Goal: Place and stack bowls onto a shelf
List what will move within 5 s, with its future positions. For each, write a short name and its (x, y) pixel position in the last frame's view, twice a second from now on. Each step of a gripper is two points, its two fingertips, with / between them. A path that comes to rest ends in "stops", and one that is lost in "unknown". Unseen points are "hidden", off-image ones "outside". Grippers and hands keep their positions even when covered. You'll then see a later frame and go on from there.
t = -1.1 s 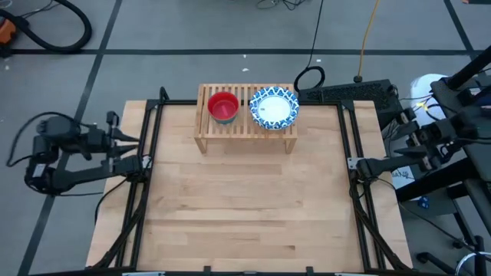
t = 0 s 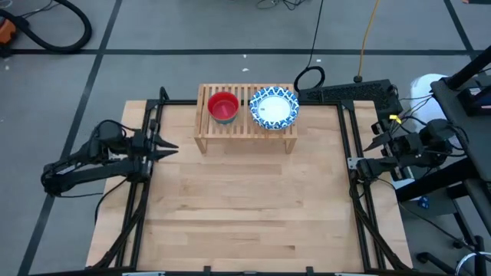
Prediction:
robot's left gripper: (179, 146)/(178, 150) (186, 149)/(185, 153) (188, 151)/(188, 155) (192, 152)/(191, 156) (192, 156)/(192, 159) (194, 159)/(193, 163) (197, 161)/(197, 164) stops
robot's right gripper: (370, 160)/(366, 151) (360, 163)/(356, 155) (345, 169)/(341, 161) (335, 174)/(331, 165) (330, 176)/(327, 168) (331, 176)/(327, 167) (332, 175)/(328, 167) (329, 176)/(326, 168) (321, 179)/(318, 171) stops

